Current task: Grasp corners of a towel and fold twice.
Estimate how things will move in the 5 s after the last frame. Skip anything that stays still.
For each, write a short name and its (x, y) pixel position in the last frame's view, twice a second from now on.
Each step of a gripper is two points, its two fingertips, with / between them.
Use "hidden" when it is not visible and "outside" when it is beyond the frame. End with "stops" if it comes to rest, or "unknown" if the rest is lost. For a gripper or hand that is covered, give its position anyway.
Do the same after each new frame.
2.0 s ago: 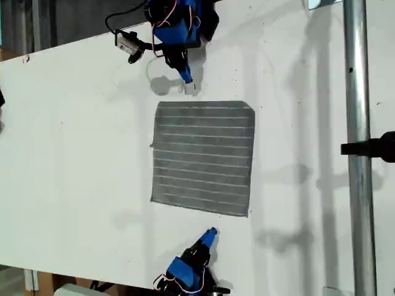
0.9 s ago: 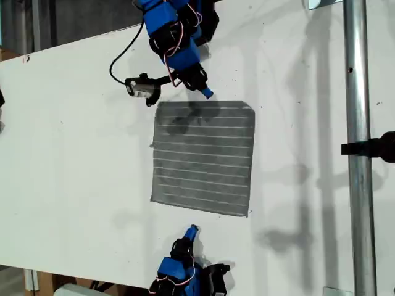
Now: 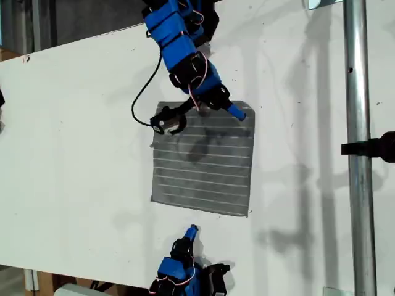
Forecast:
gray striped towel: (203, 157) (203, 157) (202, 157) (202, 157) (202, 157) (202, 157) (202, 157) (202, 157) (202, 158) (219, 163) (202, 162)
robot's left gripper: (196, 224)/(196, 224) (196, 224)/(196, 224) (196, 224)/(196, 224) (188, 223)/(188, 223) (204, 214)/(204, 214) (219, 207)/(201, 215) (227, 205)/(211, 213) (234, 207)/(222, 215) (234, 208)/(234, 208) (246, 219)/(245, 219) (209, 210)/(209, 211)
robot's right gripper: (221, 99)/(237, 115) (231, 102)/(246, 115) (232, 112)/(233, 113) (233, 114)/(233, 115) (232, 115)/(232, 115) (232, 115)/(232, 115) (232, 115)/(232, 115) (232, 115)/(232, 115) (232, 116)/(232, 116) (257, 120)/(257, 120) (213, 105)/(213, 105)

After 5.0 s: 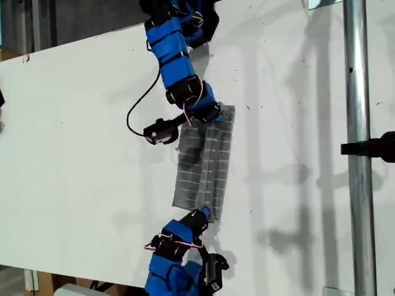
gray striped towel: (202, 162) (186, 160) (186, 159) (188, 159) (190, 160) (191, 160) (191, 160) (191, 170) (194, 147) (197, 134) (198, 139)
robot's left gripper: (209, 210)/(209, 211) (169, 201)/(169, 201) (174, 201)/(173, 201) (189, 205)/(188, 205) (176, 220)/(165, 231) (199, 228)/(195, 227) (203, 226)/(199, 226) stops
robot's right gripper: (213, 105)/(213, 105) (173, 104)/(173, 104) (175, 104)/(175, 104) (199, 106)/(199, 107) (186, 84)/(191, 99) (203, 71)/(201, 83) (192, 90)/(188, 105) (195, 117)/(191, 131) (191, 103)/(191, 103) (190, 95)/(190, 95) (192, 145)/(192, 147)

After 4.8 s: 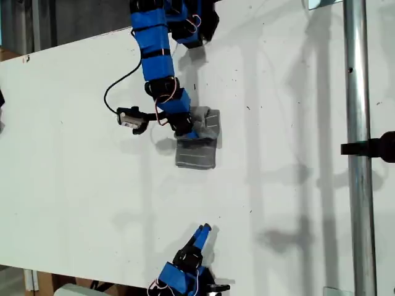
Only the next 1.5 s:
gray striped towel: (197, 137) (199, 141) (200, 146) (200, 146)
robot's right gripper: (193, 135)/(193, 135) (164, 149)/(164, 158) (165, 94)/(165, 94) (190, 74)/(190, 76)

